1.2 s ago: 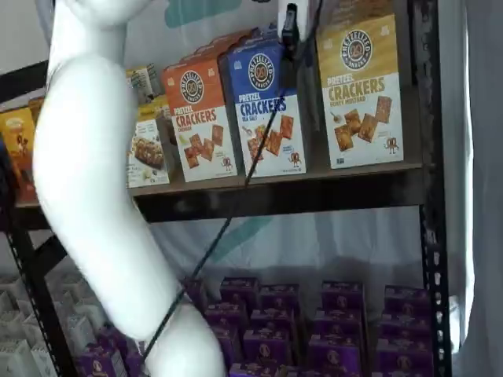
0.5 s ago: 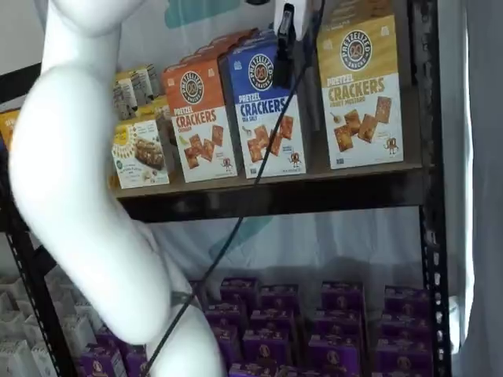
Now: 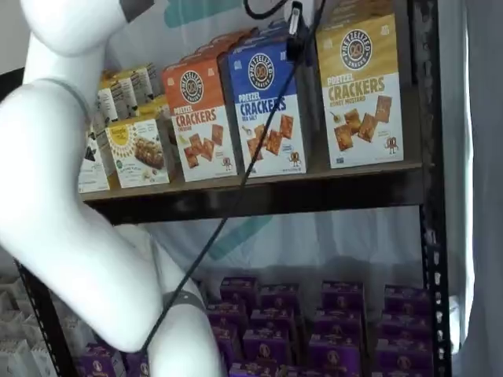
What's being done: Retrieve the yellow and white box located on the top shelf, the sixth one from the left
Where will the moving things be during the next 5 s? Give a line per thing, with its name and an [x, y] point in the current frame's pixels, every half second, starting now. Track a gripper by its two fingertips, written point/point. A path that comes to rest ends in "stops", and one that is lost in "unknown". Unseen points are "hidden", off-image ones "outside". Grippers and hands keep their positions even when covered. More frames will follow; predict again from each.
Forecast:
yellow and white cracker box: [361, 92] [361, 92] [361, 92] [361, 92] [361, 93] [361, 94] [361, 95] [360, 95] [358, 95] [356, 96] [351, 95]
black robot gripper: [293, 60]/[308, 64] [319, 50]/[323, 50] [327, 52]/[331, 50] [337, 55]/[340, 52] [342, 59]/[343, 54] [341, 60]/[343, 57] [342, 62]/[344, 58] [342, 61]/[344, 58] [341, 60]/[343, 57] [338, 59]/[340, 55] [333, 57]/[335, 54]

